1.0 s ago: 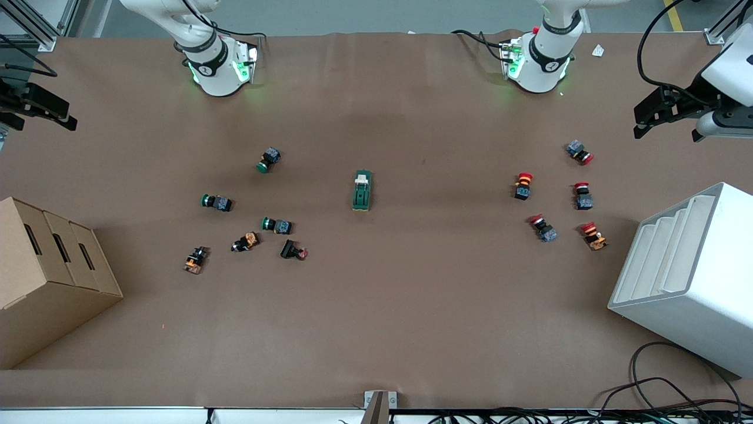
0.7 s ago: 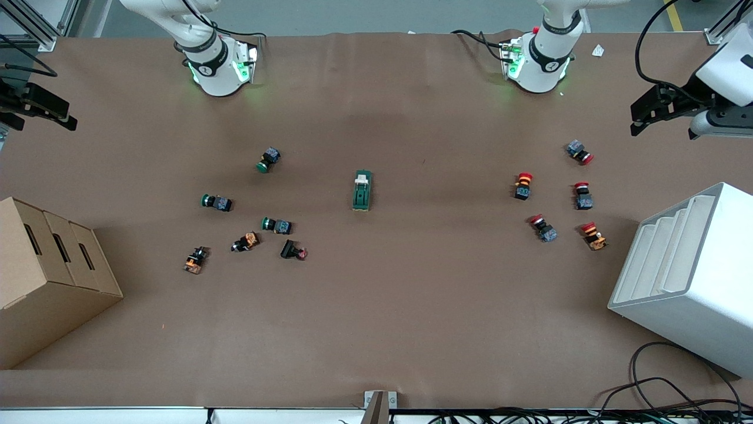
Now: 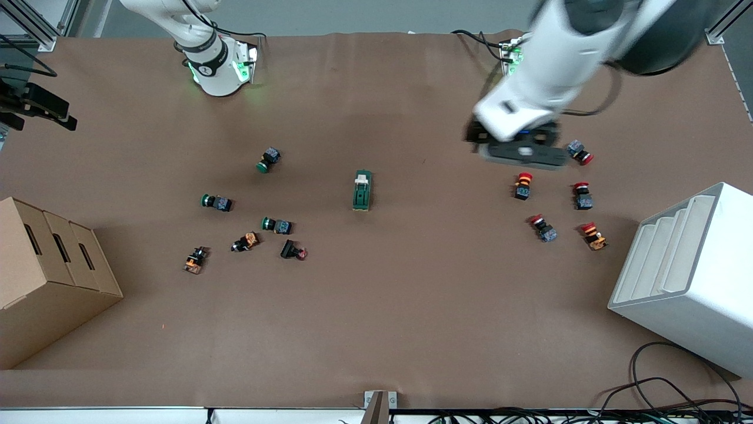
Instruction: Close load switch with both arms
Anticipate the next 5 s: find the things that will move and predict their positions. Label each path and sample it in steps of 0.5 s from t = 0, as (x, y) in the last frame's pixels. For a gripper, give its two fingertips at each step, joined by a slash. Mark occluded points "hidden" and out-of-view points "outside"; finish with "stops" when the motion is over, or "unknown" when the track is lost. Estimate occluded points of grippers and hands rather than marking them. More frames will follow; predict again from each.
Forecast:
robot's left gripper: (477, 149)/(522, 155) (368, 149)/(404, 145) (346, 155)/(376, 147) (348, 164)/(376, 157) (355, 169)/(383, 166) (350, 167)/(378, 168) stops
robot's right gripper: (24, 126)/(74, 126) (23, 128)/(72, 128) (63, 171)/(106, 172) (132, 178)/(167, 190) (245, 165)/(273, 184) (306, 166)/(332, 182) (336, 174)/(360, 189) (353, 171)/(377, 184) (355, 172)/(378, 187) (360, 176)/(382, 192) (361, 176)/(382, 193)

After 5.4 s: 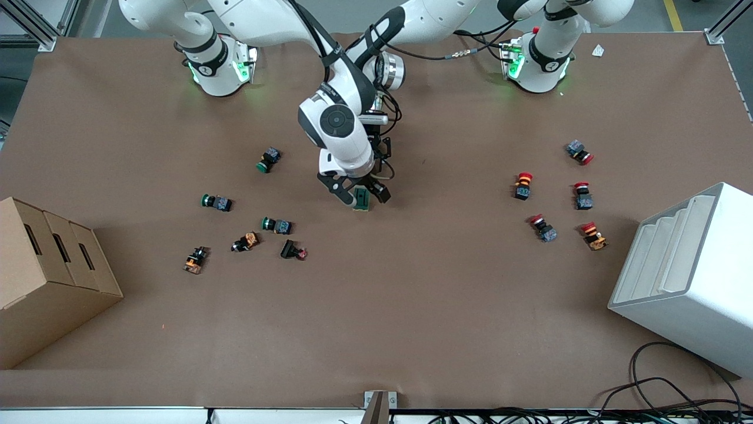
white-handled load switch lever: (361, 185) hidden hidden hidden hidden hidden hidden (361, 200) stops
robot's left gripper: (351, 171)/(379, 173) (351, 171)/(379, 173) (351, 171)/(379, 173) (351, 171)/(380, 173) (351, 171)/(380, 173) (351, 172)/(380, 173) (351, 172)/(379, 174) (346, 170)/(376, 169) (352, 168)/(385, 160) (400, 185)/(438, 169) (506, 190)/(554, 183)
robot's right gripper: (361, 181)/(382, 199) (361, 188)/(382, 207) (359, 196)/(380, 214) (357, 203)/(379, 222) (356, 207)/(377, 226) (355, 210)/(377, 229) (307, 223)/(335, 238) (190, 220)/(227, 226) (93, 210)/(134, 214) (66, 207)/(106, 212) (71, 202)/(112, 206)

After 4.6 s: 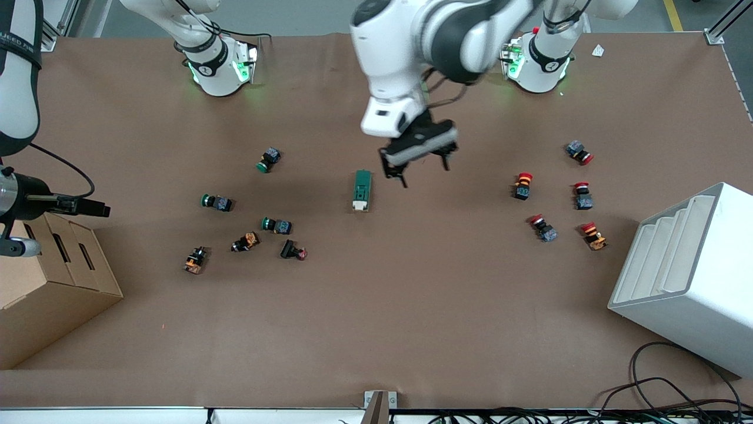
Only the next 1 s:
robot's left gripper: (409, 187)/(448, 171) (519, 188)/(568, 182) (602, 161)/(653, 159)
robot's right gripper: (65, 207)/(106, 212) (71, 202)/(112, 206) (55, 189)/(98, 193)

